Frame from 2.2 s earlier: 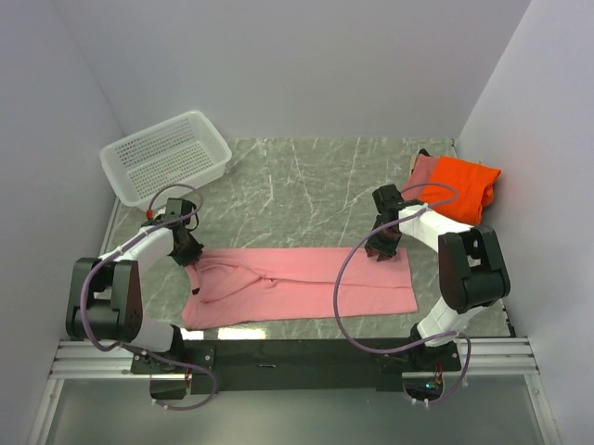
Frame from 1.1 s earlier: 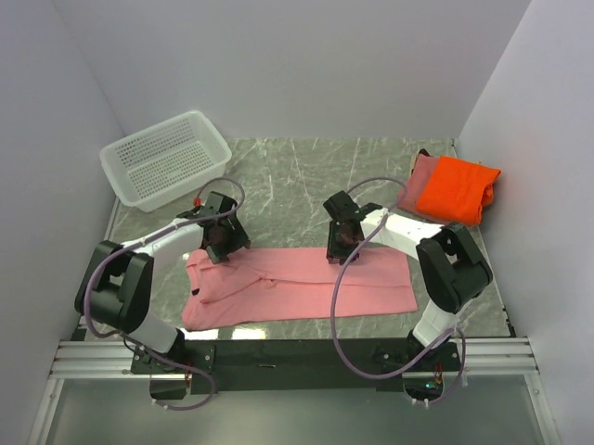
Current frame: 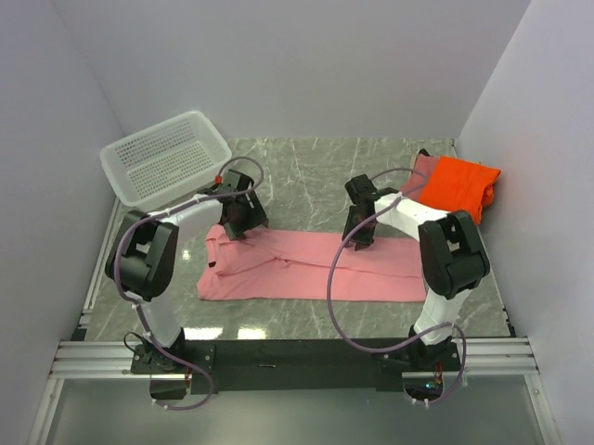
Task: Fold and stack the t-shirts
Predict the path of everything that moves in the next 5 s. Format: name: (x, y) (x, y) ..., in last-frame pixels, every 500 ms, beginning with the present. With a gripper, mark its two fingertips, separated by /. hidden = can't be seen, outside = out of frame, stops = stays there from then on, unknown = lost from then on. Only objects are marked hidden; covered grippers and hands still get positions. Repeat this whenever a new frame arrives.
robot's left gripper: (245, 236)/(266, 225) (214, 217)/(234, 201) (207, 232)/(227, 216) (207, 239)/(227, 223) (205, 238)/(225, 222) (205, 238)/(225, 222) (207, 238)/(227, 222) (208, 240)/(228, 224) (207, 243)/(227, 227) (213, 244)/(233, 228) (227, 246)/(246, 230)
robot's right gripper: (346, 245)/(354, 248) (279, 210)/(288, 210) (264, 234)/(273, 233) (257, 241)/(265, 240) (259, 247)/(265, 246) (261, 245)/(262, 245) (265, 254)/(265, 254) (265, 269)/(265, 269) (270, 280)/(271, 280) (274, 286)/(277, 283) (284, 260)/(288, 259)

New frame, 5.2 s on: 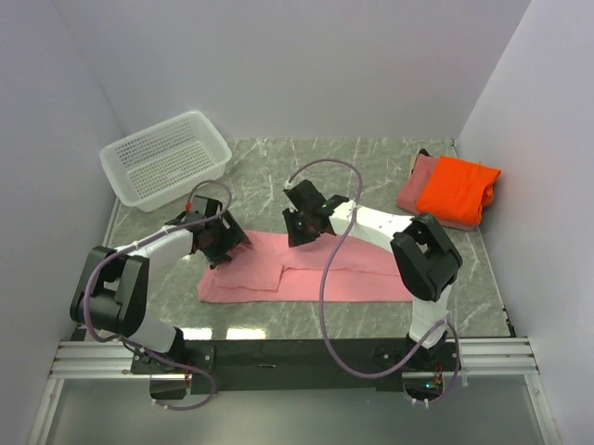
pink t-shirt: (311, 269) (311, 269) (309, 266) (305, 261) (301, 257) (303, 257) (304, 256) (300, 250) (296, 244) stops
robot's left gripper: (231, 258)/(250, 242) (226, 265)/(246, 249) (228, 244)/(250, 231) (239, 209)/(261, 199) (234, 203)/(257, 192) (237, 236)/(260, 226) (252, 212)/(275, 204) (271, 184)/(292, 179) (283, 172)/(303, 166) (268, 152)/(289, 143) (253, 264)/(278, 258)
robot's right gripper: (290, 245)/(294, 244) (300, 242)/(304, 242) (303, 244)/(307, 244) (305, 253)/(309, 253) (335, 248)/(339, 248) (357, 277)/(361, 277) (343, 285)/(347, 286) (305, 294)/(309, 294) (279, 280)/(283, 280) (307, 288)/(317, 288) (329, 316)/(340, 317)

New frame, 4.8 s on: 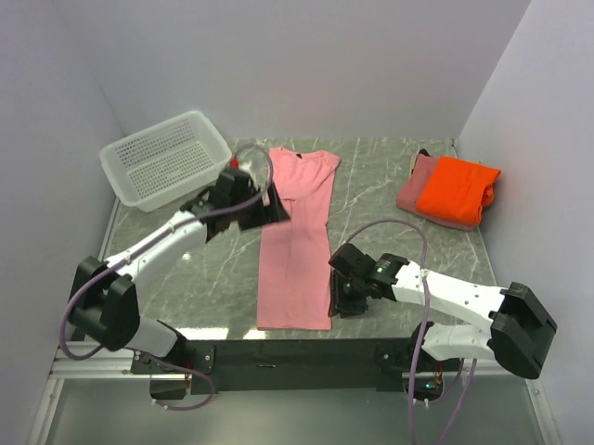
robot's left gripper: (264, 222)/(288, 216) (241, 283)/(267, 276) (237, 294)/(263, 286) (237, 304)/(262, 297) (237, 306)/(262, 298) (238, 313)/(263, 307) (240, 324)/(258, 321) (245, 326)/(262, 324) (259, 325)/(263, 324) (261, 327)/(261, 327) (263, 334)/(263, 334)
robot's right gripper: (329, 314)/(339, 315) (325, 322)/(335, 323) (321, 332)/(331, 333) (324, 331)/(334, 332) (324, 326)/(334, 328) (327, 328)/(327, 328) (325, 329)/(325, 329) (325, 329)/(325, 329) (324, 329)/(324, 329) (325, 330)/(325, 330) (329, 336)/(329, 336)

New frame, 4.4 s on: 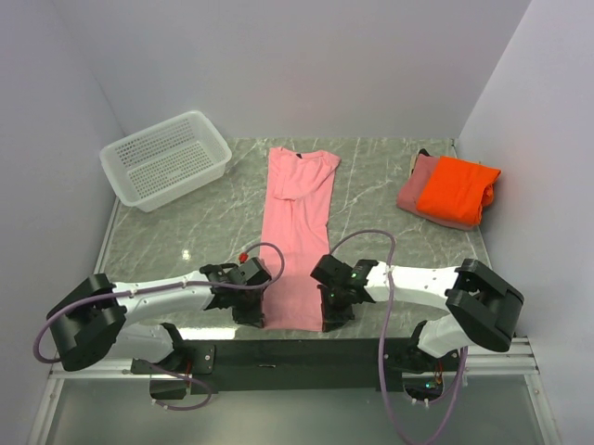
pink t-shirt: (297, 240) (296, 237) (295, 232) (295, 217) (295, 212) (295, 212) (295, 212) (296, 213) (298, 219) (298, 229) (297, 236)
robot's left gripper: (262, 325)/(262, 325) (262, 337)/(262, 337) (263, 291)/(263, 291) (263, 232)/(263, 232) (265, 216)/(265, 216) (264, 216)/(268, 215) (268, 210)/(291, 205) (293, 250)/(316, 249) (300, 260)/(322, 261) (298, 277)/(321, 280) (295, 273)/(321, 278)
robot's right gripper: (325, 329)/(325, 329) (330, 338)/(330, 338) (319, 288)/(319, 288) (318, 237)/(318, 237) (322, 223)/(322, 223) (325, 220)/(326, 220) (320, 202)/(327, 203) (309, 218)/(313, 219) (299, 237)/(303, 237) (297, 230)/(301, 230) (307, 193)/(315, 195)

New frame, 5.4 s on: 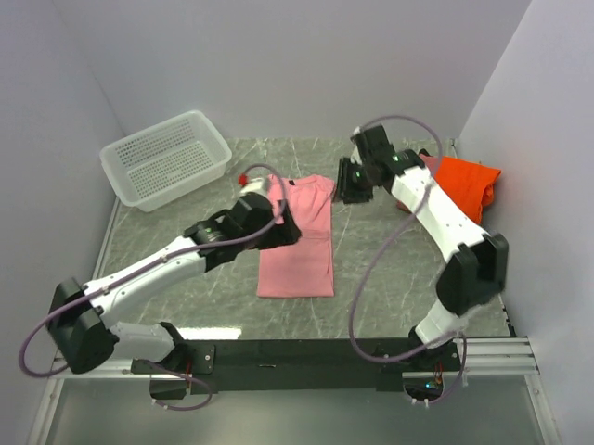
pink t-shirt: (296, 237) (296, 237) (296, 237) (296, 237) (296, 237) (296, 237) (296, 237) (296, 237) (295, 242) (296, 260) (302, 285)
robot's left gripper: (272, 237)/(300, 233) (234, 261)/(258, 249) (239, 279)/(262, 268) (236, 286)/(259, 275) (234, 291)/(256, 281) (240, 294)/(260, 287) (253, 292)/(265, 288) (254, 292)/(260, 290) (261, 292)/(261, 292) (259, 317)/(259, 317) (268, 344)/(268, 344)
robot's right gripper: (334, 201)/(344, 202) (338, 264)/(348, 266) (322, 284)/(333, 285) (325, 291)/(336, 292) (326, 293)/(327, 293) (324, 293)/(324, 293) (323, 293)/(323, 293) (323, 293)/(323, 293) (324, 294)/(324, 294) (336, 317)/(336, 317) (344, 349)/(344, 349)

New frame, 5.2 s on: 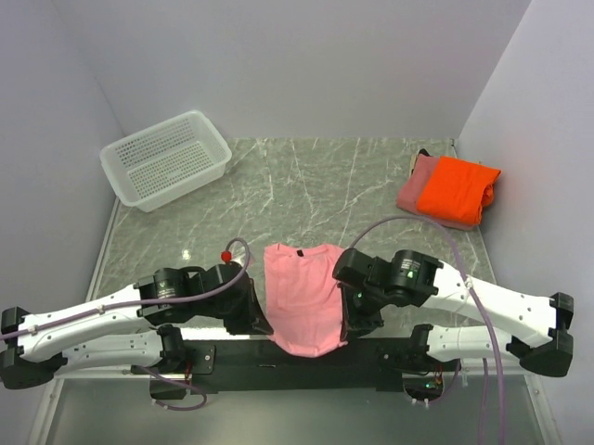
pink t-shirt: (304, 298) (306, 286) (307, 279) (306, 277) (306, 277) (306, 275) (306, 275) (306, 275) (300, 276) (318, 253) (359, 209)
robot's left gripper: (272, 331)/(272, 331) (267, 286)/(267, 286) (269, 265)/(269, 265) (270, 258)/(270, 258) (244, 233)/(273, 223) (258, 250)/(284, 242) (262, 273)/(288, 267) (267, 278)/(292, 272) (270, 278)/(294, 272) (269, 278)/(294, 272) (255, 268)/(280, 260)
robot's right gripper: (343, 337)/(343, 337) (347, 289)/(347, 289) (345, 263)/(345, 263) (343, 254)/(343, 254) (338, 220)/(352, 222) (337, 270)/(355, 274) (336, 276)/(353, 282) (330, 274)/(345, 279) (302, 280)/(315, 282) (308, 274)/(308, 274) (363, 204)/(363, 204)

